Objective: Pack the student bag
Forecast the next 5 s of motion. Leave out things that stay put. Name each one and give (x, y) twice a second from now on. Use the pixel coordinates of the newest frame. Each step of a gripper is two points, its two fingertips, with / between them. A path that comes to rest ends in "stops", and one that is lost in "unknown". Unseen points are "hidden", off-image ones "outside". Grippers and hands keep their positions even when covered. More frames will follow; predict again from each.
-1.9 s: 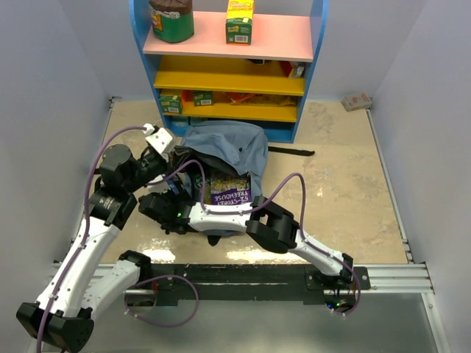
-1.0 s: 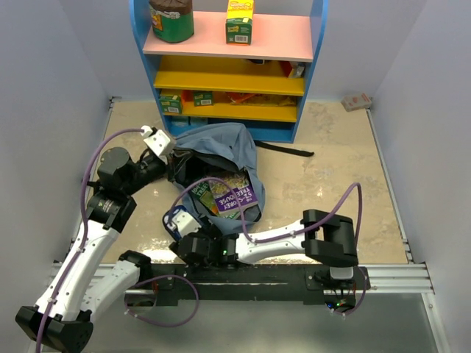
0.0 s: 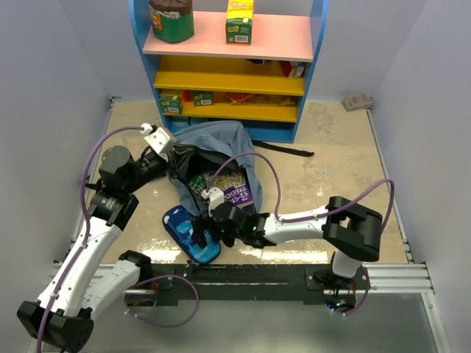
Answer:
blue-gray backpack: (216, 171) (208, 166) (208, 171) (208, 171) (208, 171) (208, 171) (207, 173) (207, 174) (207, 175) stops
blue pencil case: (191, 235) (191, 235) (191, 234) (193, 232) (193, 230) (197, 230) (207, 196) hidden hidden (220, 181) hidden
purple Treehouse book: (230, 185) (218, 177) (218, 179) (219, 179) (219, 179) (219, 179) (220, 179) (219, 180) hidden (224, 179) hidden
green book: (209, 190) (200, 182) (201, 185) (201, 185) (201, 185) (201, 185) (202, 187) (202, 189) (208, 193) (212, 196) (213, 198)
robot's left gripper: (194, 146)/(194, 146) (190, 145)/(191, 145) (189, 148)/(190, 148) (189, 149)/(189, 150) (189, 150)/(189, 150) (190, 150)/(190, 151) (190, 150)/(191, 151) (193, 153)/(193, 153) (198, 165)/(202, 173) (185, 155)/(198, 173) (200, 189)/(203, 200)
robot's right gripper: (193, 236)/(212, 223) (184, 227)/(204, 213) (187, 259)/(207, 239) (192, 259)/(211, 239) (192, 254)/(205, 239) (208, 245)/(211, 241) (218, 216)/(223, 211) (221, 192)/(226, 188) (211, 180)/(232, 167) (223, 168)/(242, 158) (186, 161)/(200, 153)

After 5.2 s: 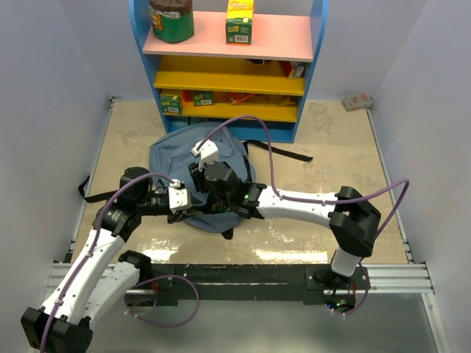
blue-gray backpack: (202, 176) (205, 178) (209, 181) stops
robot's left gripper: (202, 203)/(203, 211) (189, 171)/(197, 190) (169, 165)/(181, 189) (163, 172)/(167, 198) (148, 173)/(156, 193) (150, 172)/(159, 193) (153, 176)/(162, 198) (153, 174)/(163, 196) (152, 172)/(163, 194) (172, 183)/(175, 210) (184, 198)/(182, 211)
robot's right gripper: (191, 174)/(199, 169) (213, 201)/(214, 200) (239, 199)/(239, 199) (237, 178)/(243, 176) (189, 198)/(196, 190) (168, 208)/(174, 199) (170, 204)/(177, 195) (173, 205)/(178, 199) (180, 199)/(180, 199) (192, 199)/(192, 199) (190, 200)/(190, 200)

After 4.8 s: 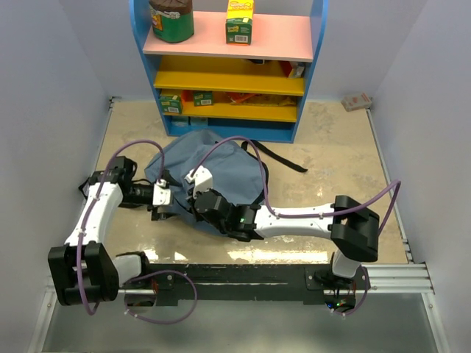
blue-gray backpack: (208, 182) (208, 182) (209, 182) (208, 183) (208, 184) (207, 183) (207, 183) (207, 184) (205, 184) (204, 189) (203, 190)
robot's left gripper: (182, 186)/(180, 213) (187, 205)/(187, 209) (187, 207)/(187, 209) (180, 200)/(179, 211) (199, 196)/(195, 222) (227, 202)/(224, 222) (224, 207)/(221, 227) (221, 215)/(221, 222) (221, 219)/(220, 221) (210, 232)/(209, 235) (228, 207)/(226, 231)
robot's right gripper: (190, 200)/(190, 199) (191, 201)/(191, 201) (215, 205)/(215, 205) (239, 208)/(239, 208) (227, 209)/(227, 209) (225, 208)/(225, 207) (232, 211)/(232, 211) (231, 210)/(232, 210) (246, 198)/(246, 198) (263, 187)/(263, 187) (258, 185)/(258, 185)

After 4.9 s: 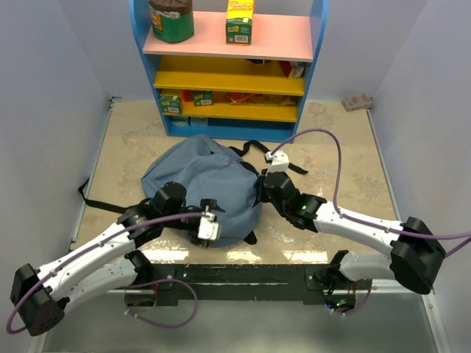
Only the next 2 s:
blue-gray backpack: (203, 190) (203, 190) (204, 193) (207, 197) (210, 201)
robot's left gripper: (225, 212)/(220, 237) (243, 208)/(246, 230) (247, 210)/(250, 226) (251, 231)/(251, 231) (240, 254)/(240, 254)

